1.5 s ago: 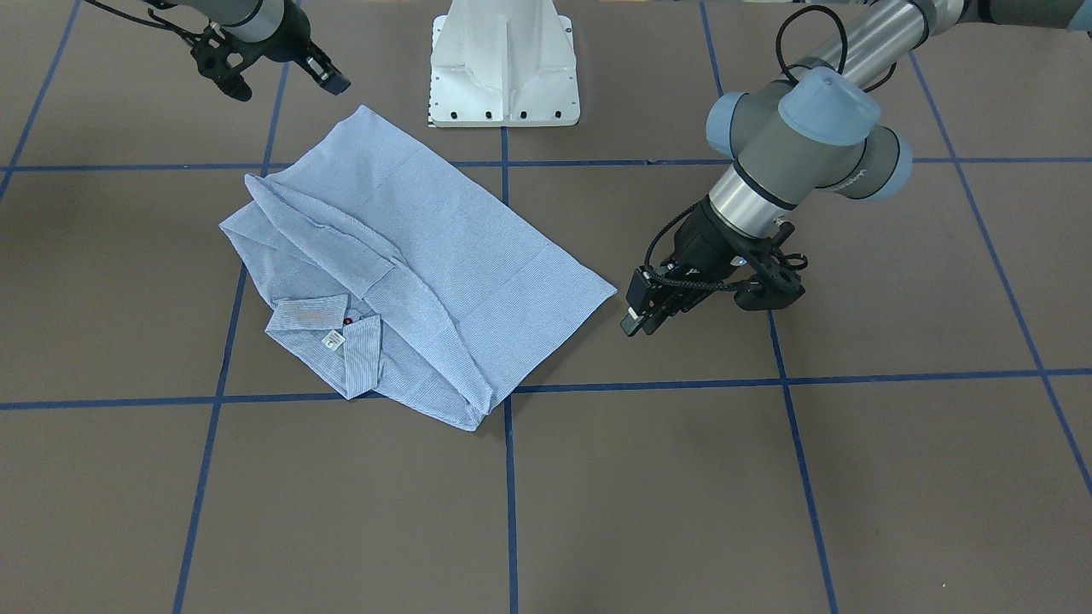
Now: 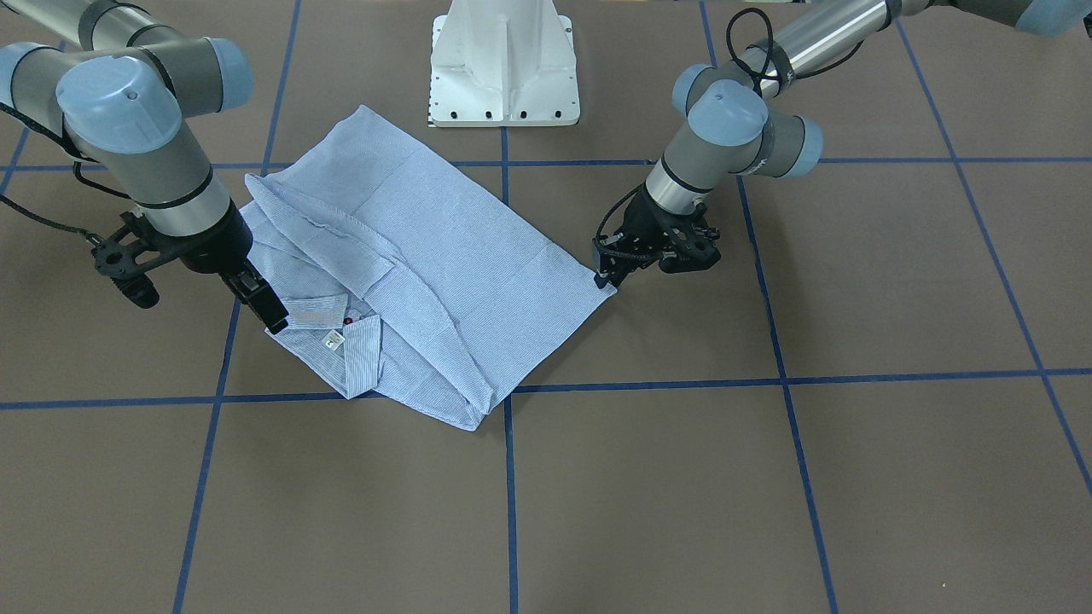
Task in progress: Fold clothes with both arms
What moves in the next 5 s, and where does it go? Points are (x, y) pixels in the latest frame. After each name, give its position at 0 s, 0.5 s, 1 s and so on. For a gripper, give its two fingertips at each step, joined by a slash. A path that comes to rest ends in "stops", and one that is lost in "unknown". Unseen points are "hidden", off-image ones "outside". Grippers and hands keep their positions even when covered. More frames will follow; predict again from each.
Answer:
light blue striped shirt: (406, 275) (432, 286) (458, 298) (487, 340) (505, 367) stops
robot's left gripper: (613, 284)/(595, 285) (606, 292)/(603, 292) (640, 348)/(640, 348) (641, 475)/(640, 475) (657, 518)/(635, 520) (703, 445)/(675, 442) (768, 344)/(741, 340) (790, 332)/(763, 330) (793, 332)/(767, 330) (785, 327)/(760, 325) (781, 324)/(755, 322)
robot's right gripper: (280, 330)/(243, 291) (276, 334)/(240, 295) (273, 338)/(237, 298) (282, 338)/(245, 298) (336, 336)/(294, 302) (435, 286)/(385, 265) (476, 235)/(419, 231) (474, 211)/(420, 220) (447, 215)/(395, 228) (396, 224)/(342, 237) (358, 224)/(301, 233)

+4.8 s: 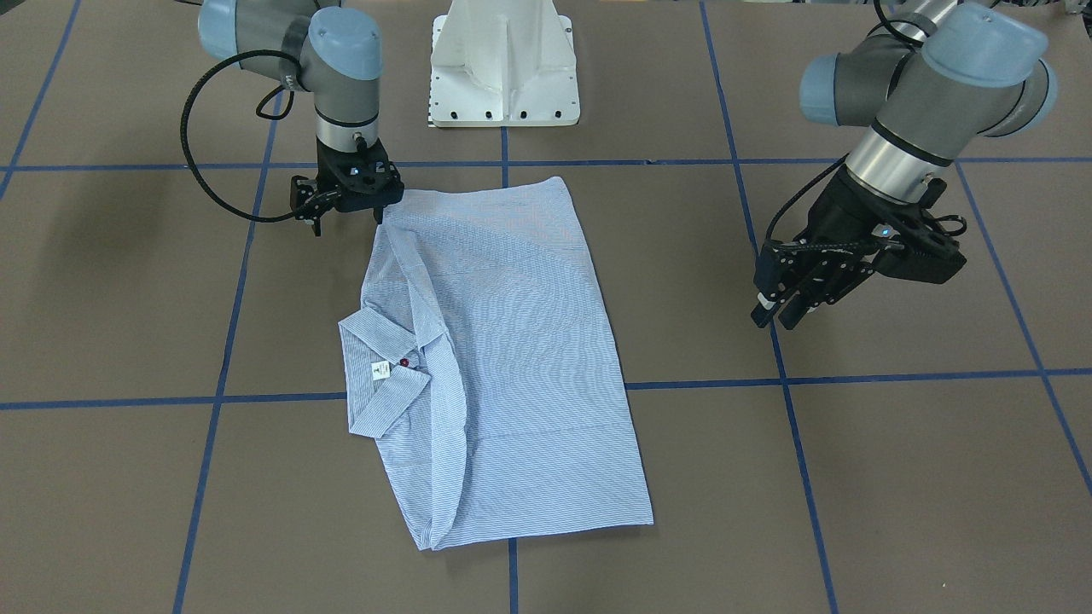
robot's left gripper: (783, 326)/(757, 323) (780, 324)/(754, 321) (783, 314)/(757, 311) (808, 300)/(782, 296) (812, 296)/(786, 292) (810, 292)/(785, 288) (806, 284)/(780, 280) (801, 266)/(775, 261) (802, 263)/(775, 258) (798, 263)/(771, 258) (791, 261)/(764, 254)
robot's right gripper: (375, 224)/(319, 235) (337, 219)/(279, 226) (395, 237)/(337, 247) (447, 264)/(390, 275) (473, 287)/(416, 297) (458, 298)/(403, 308) (385, 314)/(326, 328) (329, 317)/(265, 332) (372, 335)/(305, 348) (393, 389)/(326, 402) (319, 441)/(245, 458)

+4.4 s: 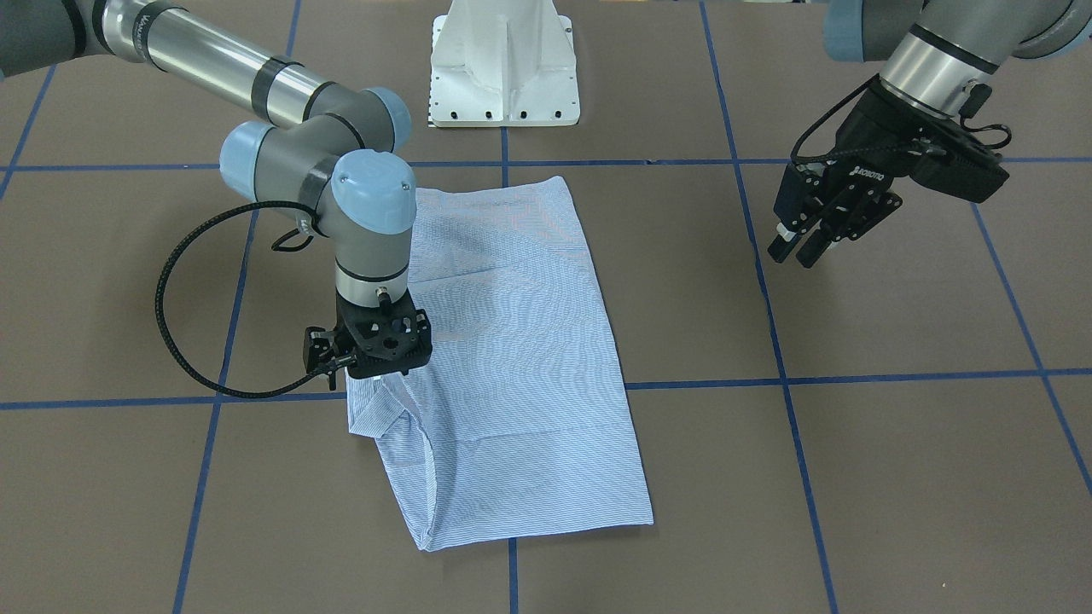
robot's left gripper: (801, 264)/(774, 259) (792, 262)/(765, 255) (794, 261)/(766, 254) (800, 259)/(772, 252) (802, 257)/(774, 250) (801, 256)/(772, 249) (800, 257)/(772, 249) (794, 252)/(766, 244) (791, 250)/(763, 241) (790, 250)/(761, 241) (768, 247)/(736, 238)
robot's right gripper: (399, 372)/(334, 386) (345, 427)/(273, 442) (316, 459)/(237, 477) (399, 456)/(321, 473) (423, 448)/(351, 465) (404, 444)/(335, 459) (352, 446)/(281, 463) (327, 408)/(256, 415) (332, 331)/(276, 312) (365, 273)/(332, 242) (387, 247)/(362, 216)

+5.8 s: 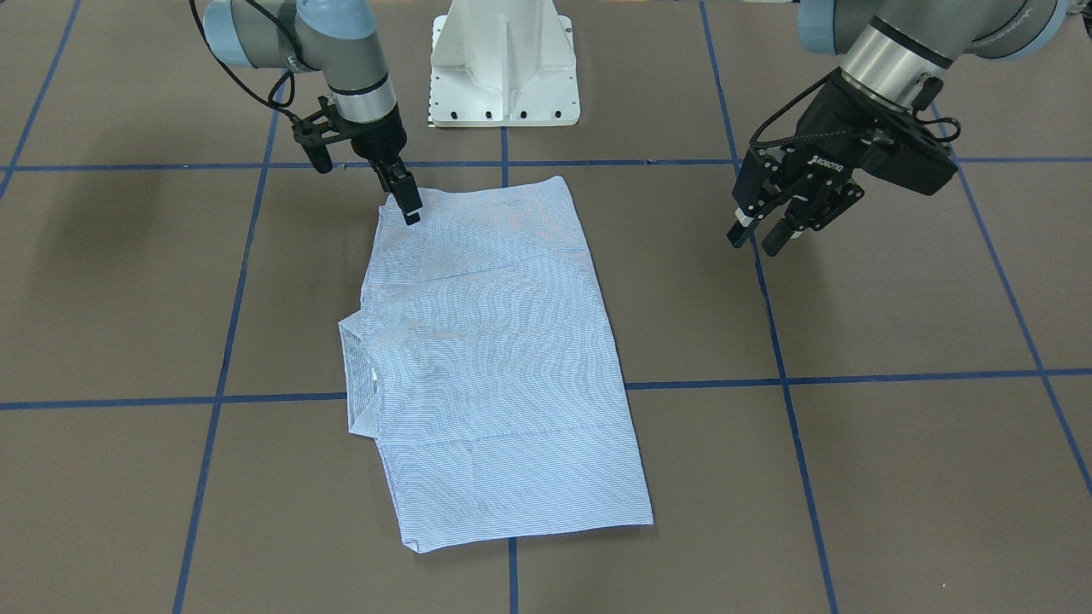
light blue striped shirt: (497, 367) (497, 367) (497, 367) (496, 365) (492, 357) (488, 349) stops
robot's left gripper: (765, 252)/(733, 244) (764, 251)/(732, 242) (765, 248)/(732, 239) (768, 243)/(735, 233) (738, 236)/(707, 228) (617, 191)/(592, 192) (575, 163)/(552, 166) stops
robot's right gripper: (416, 220)/(394, 190) (413, 220)/(391, 189) (404, 224)/(384, 195) (405, 220)/(396, 207) (404, 210)/(403, 209) (405, 182)/(405, 181) (403, 168)/(403, 168) (400, 173)/(399, 170) (401, 192)/(384, 168) (408, 196)/(383, 163) (409, 196)/(384, 163)

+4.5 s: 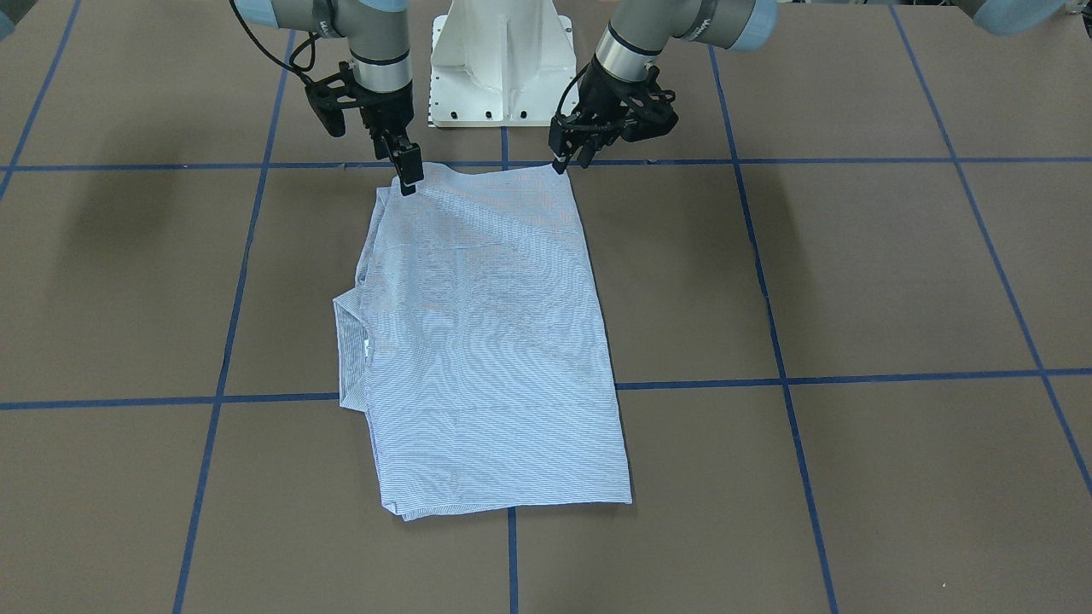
robot's right gripper: (407, 196)/(383, 163) (409, 196)/(385, 162) (394, 218)/(369, 184) (397, 213)/(372, 180) (399, 209)/(374, 176) (398, 209)/(375, 179) (398, 208)/(379, 184) (396, 207)/(381, 189) (387, 198)/(385, 196) (384, 193)/(384, 193) (379, 186)/(379, 186)

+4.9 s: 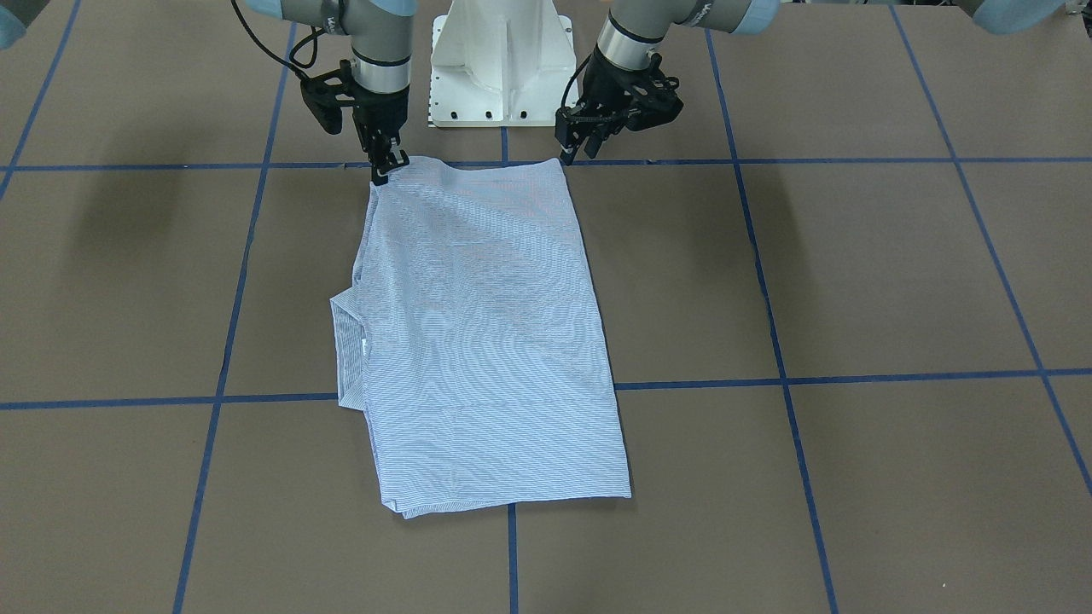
light blue striped shirt: (483, 339) (483, 339) (483, 339) (483, 339) (483, 339) (482, 336) (481, 331) (480, 326) (482, 343) (485, 360) (488, 377)
robot's left gripper: (587, 157)/(564, 163) (580, 157)/(559, 164) (571, 153)/(551, 160) (570, 158)/(551, 165) (566, 160)/(547, 166) (561, 167)/(545, 172) (550, 166)/(549, 166) (538, 132)/(538, 132) (567, 158)/(567, 158) (592, 214)/(591, 214) (603, 306)/(603, 306)
robot's right gripper: (379, 186)/(379, 186) (380, 185)/(380, 185) (383, 183)/(383, 183) (383, 182)/(383, 182) (381, 182)/(381, 182) (380, 181)/(380, 181) (380, 181)/(380, 181) (371, 165)/(371, 165) (365, 187)/(365, 187) (372, 267)/(372, 267) (379, 364)/(379, 363)

